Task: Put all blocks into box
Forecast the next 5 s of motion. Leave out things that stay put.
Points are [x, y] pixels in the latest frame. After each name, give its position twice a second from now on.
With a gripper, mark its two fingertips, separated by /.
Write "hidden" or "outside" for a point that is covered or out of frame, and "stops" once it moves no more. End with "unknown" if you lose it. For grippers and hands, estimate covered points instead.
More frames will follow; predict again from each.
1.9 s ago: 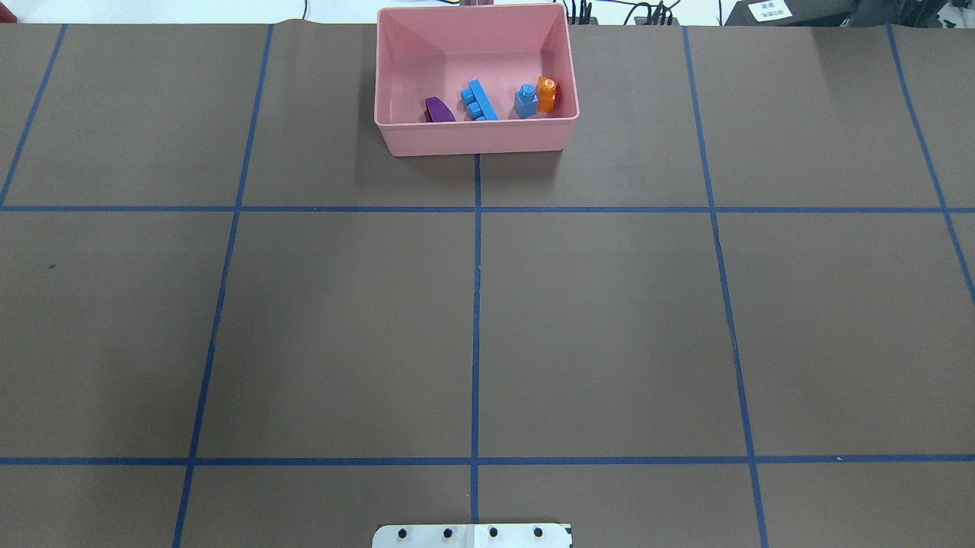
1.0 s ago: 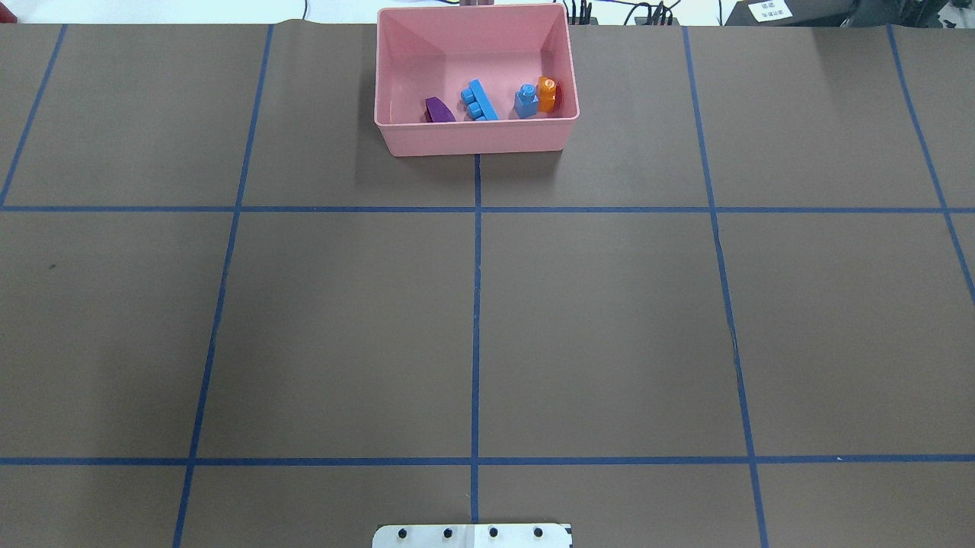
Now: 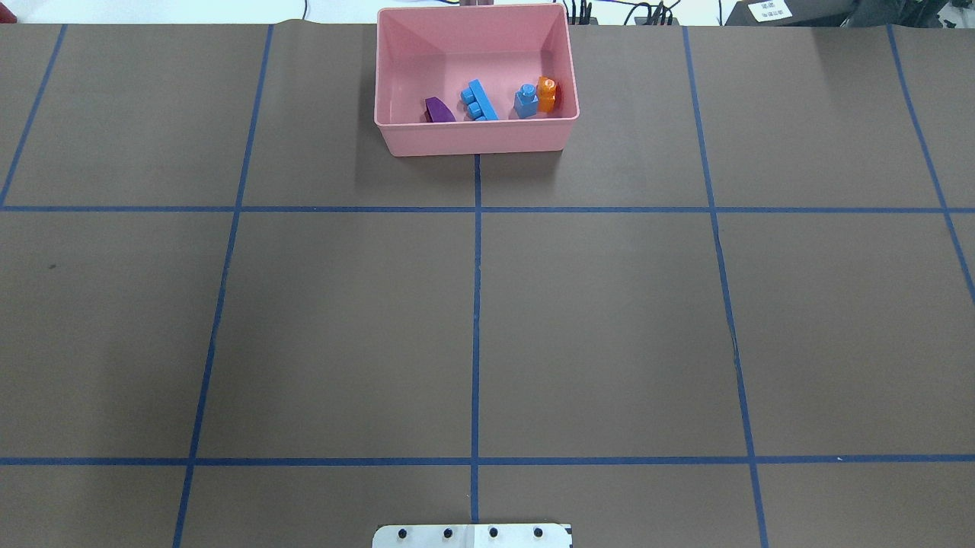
green block: hidden hidden hidden hidden hidden [732, 104] [641, 72] [553, 43] [524, 48] hidden [506, 97]
robot's right gripper: outside outside outside [946, 233]/[961, 224] [838, 145]/[855, 140] [688, 86]/[709, 84] [589, 44]/[611, 43] [540, 33]/[561, 30] [509, 48]/[529, 43] [494, 62]/[518, 56] [477, 59]/[529, 49]

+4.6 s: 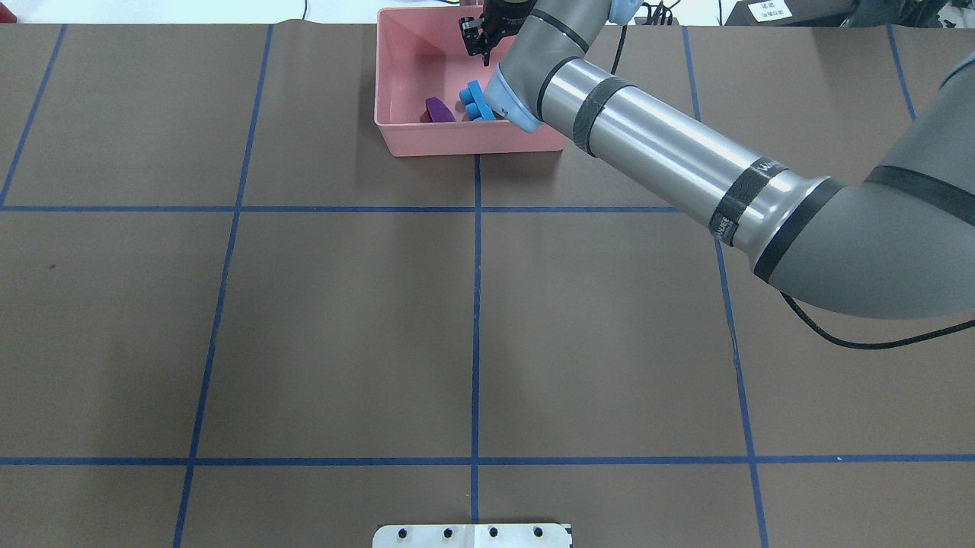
robot's right gripper: [489, 62]/[521, 55] [476, 56]/[528, 47] [483, 29]/[545, 20] [603, 56]/[666, 38] [769, 139]/[832, 120] outside outside outside outside outside outside

